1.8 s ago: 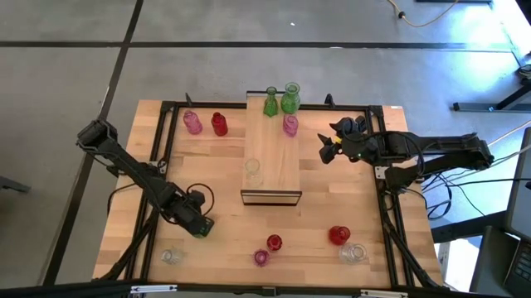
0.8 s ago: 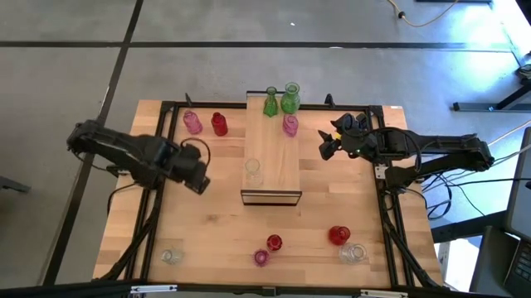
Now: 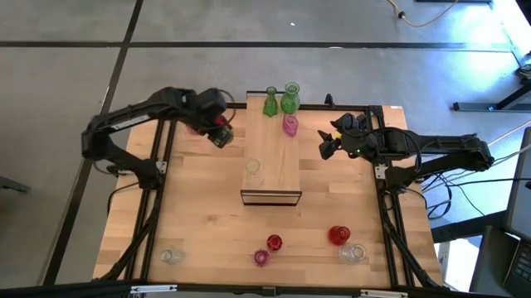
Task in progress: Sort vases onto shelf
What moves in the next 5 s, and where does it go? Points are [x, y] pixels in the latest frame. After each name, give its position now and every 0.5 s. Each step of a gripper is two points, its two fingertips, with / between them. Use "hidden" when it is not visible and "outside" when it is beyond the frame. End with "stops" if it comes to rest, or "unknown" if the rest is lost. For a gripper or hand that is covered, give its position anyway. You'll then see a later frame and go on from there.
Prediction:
round green glass vase: [224, 135] [246, 116] [244, 109] [246, 114] [248, 119] [249, 124] [251, 125] [253, 127] [253, 126] stops
robot's left gripper: [217, 132]/[221, 135] [238, 111]/[241, 115] [238, 105]/[241, 109] [241, 109]/[244, 113] [243, 113]/[246, 117] [244, 121]/[247, 125] [248, 120]/[251, 125] [251, 117]/[255, 123] [251, 111]/[255, 117] [245, 100]/[249, 106] [242, 122]/[242, 122]

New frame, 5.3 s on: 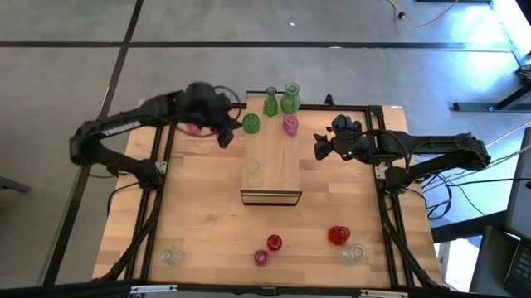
round green glass vase: [251, 123] [251, 123] [251, 123] [251, 123] [251, 122] [251, 118] [253, 114] [254, 110] [254, 108] stops
robot's left gripper: [242, 126]/[242, 126] [248, 140]/[248, 140] [247, 136]/[247, 136] [252, 136]/[252, 136] [251, 131]/[251, 131] [250, 125]/[250, 125] [253, 125]/[253, 125] [257, 119]/[257, 119] [255, 116]/[255, 116] [254, 115]/[254, 115] [246, 113]/[246, 113]

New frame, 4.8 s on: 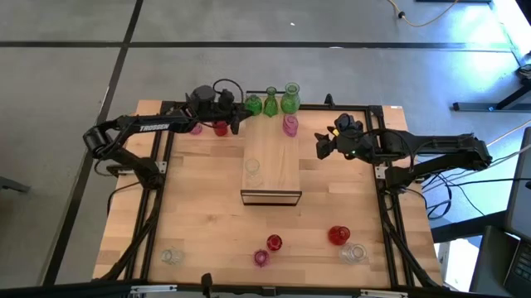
red cylindrical glass vase: [219, 124] [219, 124] [219, 124] [219, 124] [219, 124] [219, 125] [220, 125] [221, 127] [223, 124] [235, 118] [259, 125]
robot's left gripper: [254, 113]/[254, 113] [229, 117]/[229, 117] [216, 150]/[216, 150] [211, 135]/[213, 139] [212, 121]/[219, 127] [214, 114]/[222, 118] [218, 116]/[226, 119] [221, 118]/[225, 120] [217, 115]/[221, 117] [231, 103]/[235, 107] [264, 113]/[267, 119]
robot's right gripper: [316, 134]/[327, 129] [320, 134]/[331, 128] [325, 160]/[332, 151] [331, 154]/[337, 146] stops

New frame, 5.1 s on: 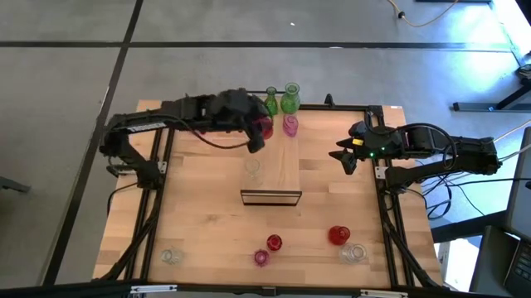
red cylindrical glass vase: [263, 127] [270, 137] hidden [270, 140] stops
robot's left gripper: [268, 116]/[270, 122] [277, 127]/[279, 133] [276, 124]/[279, 129] [279, 129]/[281, 134] [277, 129]/[280, 134] [277, 129]/[280, 134] [279, 129]/[282, 134] [279, 129]/[282, 134] [282, 133]/[285, 139] [278, 131]/[281, 137] [278, 133]/[281, 139]

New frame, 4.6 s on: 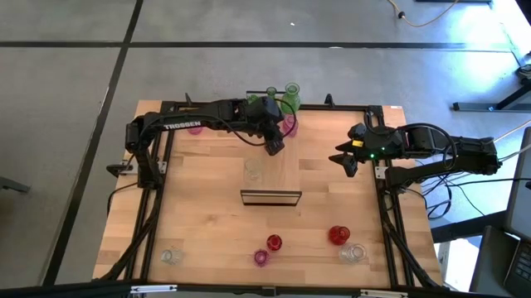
robot's left gripper: [278, 132]/[281, 137] [278, 133]/[281, 138] [277, 132]/[282, 140] [279, 125]/[284, 133] [266, 95]/[272, 103] [222, 107]/[229, 114] [207, 142]/[213, 149] [206, 155]/[212, 161] [210, 153]/[216, 160] stops
robot's right gripper: [329, 157]/[336, 149] [329, 157]/[336, 149] [329, 157]/[336, 149] [329, 157]/[336, 149] [329, 157]/[335, 149] [329, 157]/[336, 149] [330, 166]/[334, 157] [356, 216]/[354, 205] [344, 233]/[345, 221] [342, 233]/[344, 227] [343, 232]/[344, 229]

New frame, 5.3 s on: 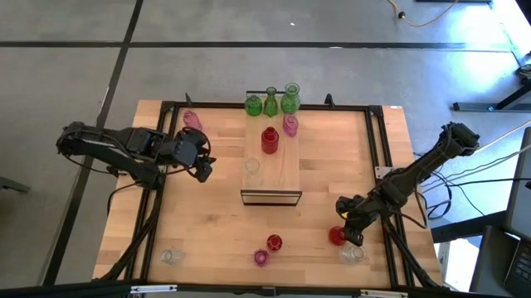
round red glass vase: [339, 235] [332, 207] [323, 181] [306, 159] [295, 146] stops
robot's right gripper: [344, 232]/[345, 232] [340, 217]/[340, 217] [330, 170]/[330, 170] [308, 149]/[308, 149] [301, 141]/[301, 141] [298, 139]/[298, 139] [296, 139]/[296, 139] [294, 140]/[295, 140] [295, 140]/[295, 140] [294, 140]/[297, 137] [290, 139]/[293, 137]

